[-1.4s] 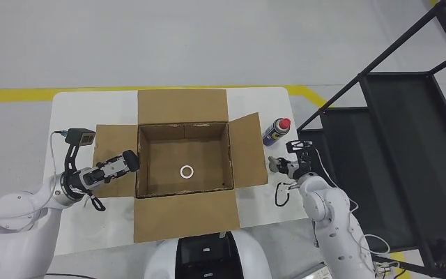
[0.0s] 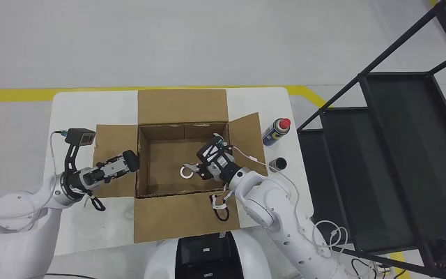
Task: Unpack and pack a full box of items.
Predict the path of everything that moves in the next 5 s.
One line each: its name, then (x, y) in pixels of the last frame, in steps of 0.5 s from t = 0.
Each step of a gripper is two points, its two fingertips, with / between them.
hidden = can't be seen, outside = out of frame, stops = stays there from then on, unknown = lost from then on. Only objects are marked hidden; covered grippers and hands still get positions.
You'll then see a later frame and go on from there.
robot's right gripper: (183, 167)/(216, 136) (183, 167)/(216, 136) (183, 167)/(216, 136) (183, 167)/(216, 136) (179, 182)/(205, 147) (179, 174)/(201, 141) (179, 180)/(197, 146) (181, 177)/(193, 152) (184, 175)/(192, 158) (186, 168)/(187, 167) (179, 159)/(179, 158)

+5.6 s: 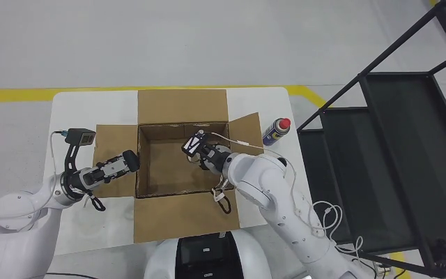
white tape roll: (194, 156) (194, 156) (194, 154) (245, 157) (282, 178) (281, 185) (278, 188) (275, 191) stops
robot's right gripper: (196, 150)/(197, 149) (196, 150)/(197, 149) (196, 150)/(197, 149) (243, 143)/(244, 143) (287, 174)/(287, 174) (284, 184)/(284, 184) (278, 188)/(278, 187) (272, 191)/(284, 184) (272, 196)/(299, 180) (271, 198)/(299, 181) (270, 197)/(294, 183)

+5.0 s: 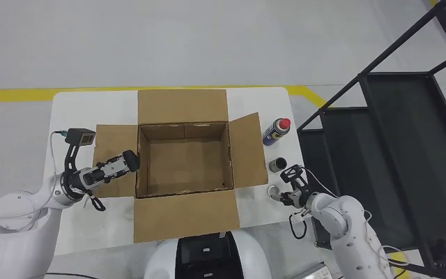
white tape roll: (273, 191) (273, 191) (273, 191) (277, 187) (281, 172) (235, 160) (193, 163) (189, 179) (188, 181) stops
robot's right gripper: (270, 197)/(294, 183) (272, 193)/(286, 186) (272, 192)/(281, 187) (279, 184)/(279, 184) (293, 161)/(294, 161) (228, 155)/(229, 154) (193, 157)/(196, 153) (211, 170)/(240, 134) (271, 179)/(304, 156) (266, 175)/(297, 162) (262, 169)/(292, 159)

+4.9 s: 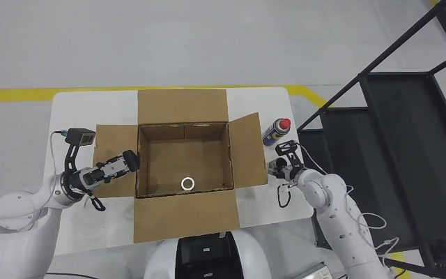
small dark cylinder: (277, 165) (277, 165) (254, 162) (231, 159) (206, 160) (183, 162) (186, 167) (191, 174) stops
robot's left gripper: (141, 157)/(123, 165) (141, 157)/(123, 165) (141, 157)/(123, 165) (141, 157)/(123, 165) (141, 157)/(123, 165) (141, 157)/(123, 165) (141, 157)/(123, 165) (115, 141)/(91, 150) (55, 144)/(20, 156) stops
robot's right gripper: (264, 170)/(294, 159) (268, 165)/(283, 160) (281, 161)/(296, 156) (250, 151)/(266, 136) (189, 173)/(200, 156) (178, 167)/(187, 151) (169, 168)/(180, 148) (176, 182)/(194, 144) (208, 167)/(237, 128) (272, 155)/(302, 128) (274, 156)/(303, 131)

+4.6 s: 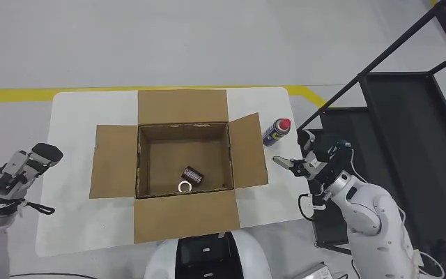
blue spray can with red cap: (276, 132) (276, 132) (276, 132) (276, 132) (277, 132) (278, 128) (303, 112) (259, 129) (224, 143) (197, 153) (170, 164)
robot's right gripper: (272, 159)/(301, 133) (277, 155)/(307, 131) (269, 164)/(296, 144) (263, 148)/(291, 134) (260, 137)/(288, 125) (267, 128)/(281, 124) (297, 110)/(318, 103) (246, 136)/(261, 115) (215, 165)/(224, 143) (207, 170)/(215, 149) (162, 173)/(171, 154)

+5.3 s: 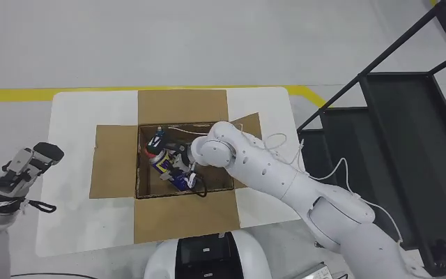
cardboard box: (184, 160) (184, 160) (184, 160) (185, 160) (185, 161) (185, 162) (185, 162) (185, 162) (182, 156) (180, 149) (180, 147)
robot's left gripper: (57, 143)/(25, 153) (64, 148)/(55, 147) (98, 143)/(92, 139) (114, 133)/(98, 142) (154, 147)/(149, 153) (156, 156)/(155, 164) (157, 159)/(158, 169) (122, 135)/(113, 143) (108, 120)/(100, 123) (111, 109)/(107, 108) (114, 106)/(118, 102)
robot's right gripper: (162, 177)/(171, 160) (155, 172)/(173, 141) (203, 157)/(225, 117) (255, 149)/(280, 129) (236, 165)/(251, 144) (197, 181)/(212, 154) (198, 184)/(216, 156) (236, 213)/(244, 185) (223, 243)/(224, 217) (226, 209)/(222, 186) (210, 200)/(215, 172)

